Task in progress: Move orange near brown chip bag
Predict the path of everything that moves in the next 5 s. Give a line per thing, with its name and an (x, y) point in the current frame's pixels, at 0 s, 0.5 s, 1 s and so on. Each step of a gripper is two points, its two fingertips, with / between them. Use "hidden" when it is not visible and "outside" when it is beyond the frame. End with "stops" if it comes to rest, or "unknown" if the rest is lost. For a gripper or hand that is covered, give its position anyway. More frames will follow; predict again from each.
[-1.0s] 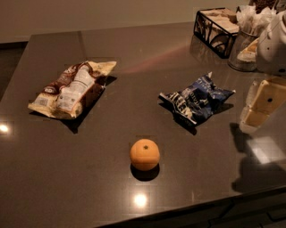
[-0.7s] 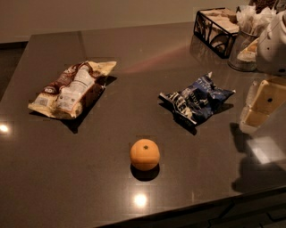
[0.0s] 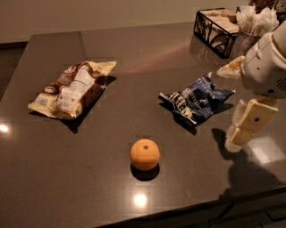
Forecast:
orange: (145, 155) (145, 155) (145, 155) (145, 155) (145, 155) (144, 152) (134, 137) (120, 121) (105, 112) (102, 112) (99, 114)
robot gripper: (230, 148)/(219, 73) (203, 166)/(191, 88) (177, 184)/(164, 104) (159, 189)/(152, 111) (143, 187)/(140, 125) (138, 171)/(137, 138) (127, 154)/(128, 124) (113, 136)/(115, 109) (99, 126)/(102, 100) (94, 125)/(98, 101) (91, 126)/(96, 103)

